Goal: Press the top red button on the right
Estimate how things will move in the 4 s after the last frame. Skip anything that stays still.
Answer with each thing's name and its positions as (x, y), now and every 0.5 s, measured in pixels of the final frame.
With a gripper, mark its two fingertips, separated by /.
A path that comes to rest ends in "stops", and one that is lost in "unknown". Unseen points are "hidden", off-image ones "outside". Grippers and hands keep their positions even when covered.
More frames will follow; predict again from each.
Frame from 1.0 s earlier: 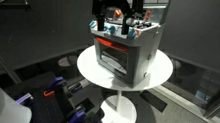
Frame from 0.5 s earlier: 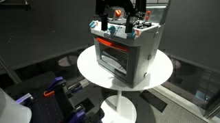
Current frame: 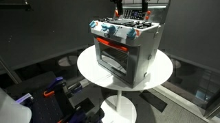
black robot gripper: (121, 14)/(144, 12) (132, 12)/(154, 10) (139, 11)/(160, 8) (143, 11)/(162, 9) (146, 12)/(164, 11) (147, 13)/(165, 11) (148, 14)/(166, 11) (144, 14)/(162, 12) (136, 13)/(155, 12)

